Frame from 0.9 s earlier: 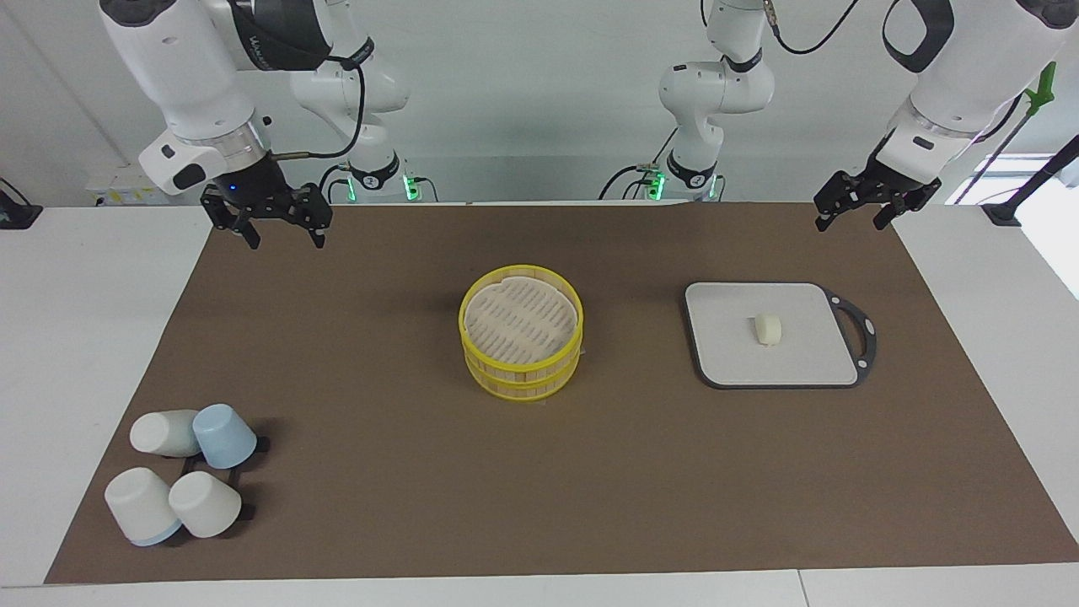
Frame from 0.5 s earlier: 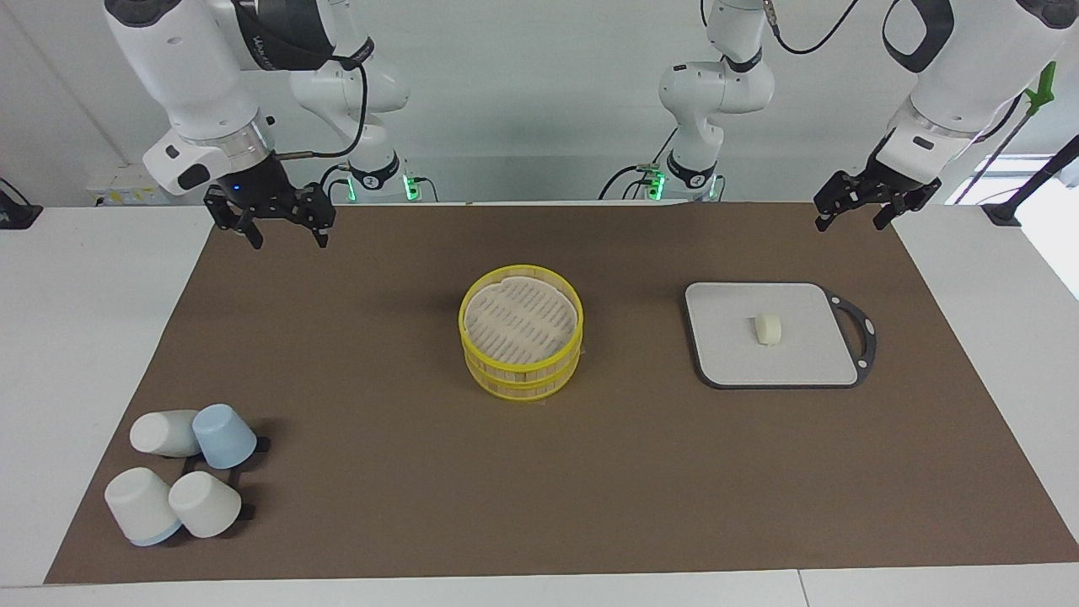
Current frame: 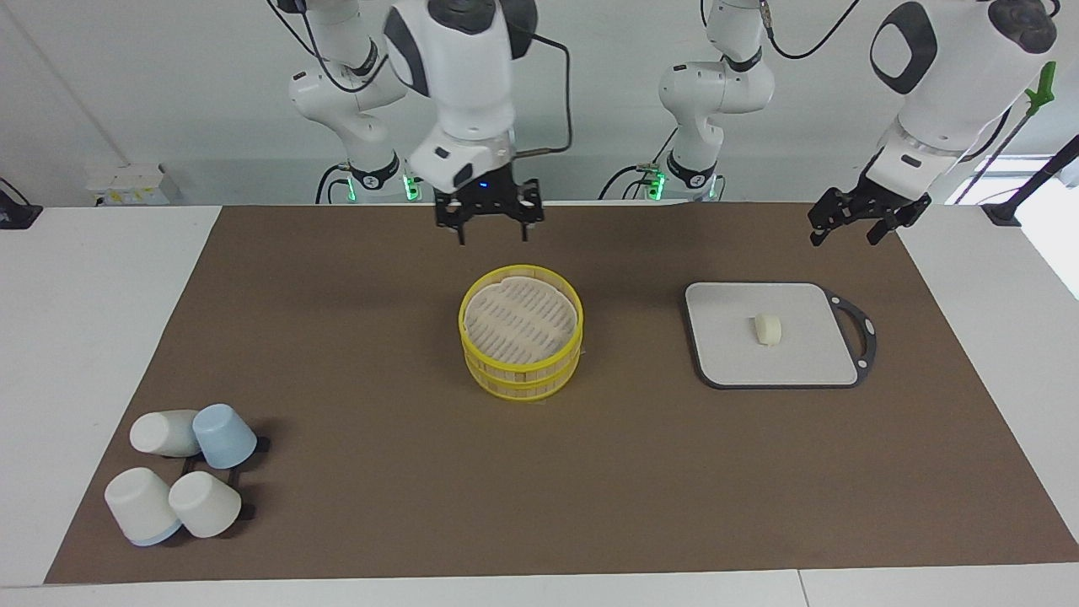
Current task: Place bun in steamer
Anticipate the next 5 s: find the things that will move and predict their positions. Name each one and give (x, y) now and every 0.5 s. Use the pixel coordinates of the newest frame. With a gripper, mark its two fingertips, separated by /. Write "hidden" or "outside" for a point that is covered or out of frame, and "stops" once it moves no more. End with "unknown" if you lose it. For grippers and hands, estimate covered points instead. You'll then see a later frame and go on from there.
yellow-rimmed woven steamer lid: (521, 319) (521, 319) (521, 319) (512, 315) (375, 320) (268, 326) (270, 323) (273, 322) (285, 326) (419, 323) (503, 325)
small white bun: (767, 330) (767, 330) (767, 330) (770, 329) (752, 328) (640, 332) (554, 338) (538, 342) (538, 342) hidden hidden
robot's left gripper: (819, 240)/(871, 239) (758, 300)/(802, 303) (749, 325)/(792, 328) (754, 327)/(773, 329) (759, 321)/(768, 321) (614, 330)/(623, 329) (534, 337)/(544, 336) (523, 344)/(550, 340) (600, 312)/(644, 300) (785, 259)/(830, 252) (824, 228)/(874, 226)
robot's right gripper: (454, 240)/(511, 238) (557, 302)/(607, 300) (559, 312)/(594, 310) (572, 311)/(578, 311) (457, 304)/(462, 303) (336, 299)/(341, 297) (341, 295)/(346, 293) (342, 294)/(348, 292) (345, 296)/(351, 294) (524, 289)/(529, 288) (562, 316)/(567, 315)

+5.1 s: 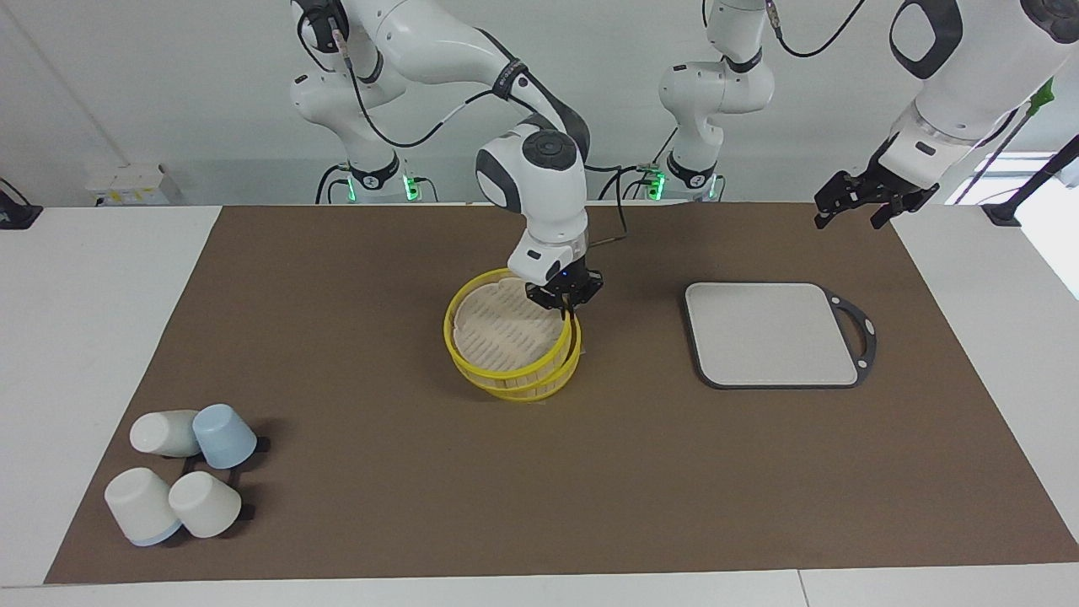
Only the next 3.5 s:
robot's right gripper: (565, 318)/(569, 317) (577, 314)/(582, 314) (577, 318)/(584, 317) (554, 314)/(592, 308) (398, 276)/(455, 277) (294, 258)/(353, 258) (287, 251)/(346, 252) (280, 236)/(339, 238)

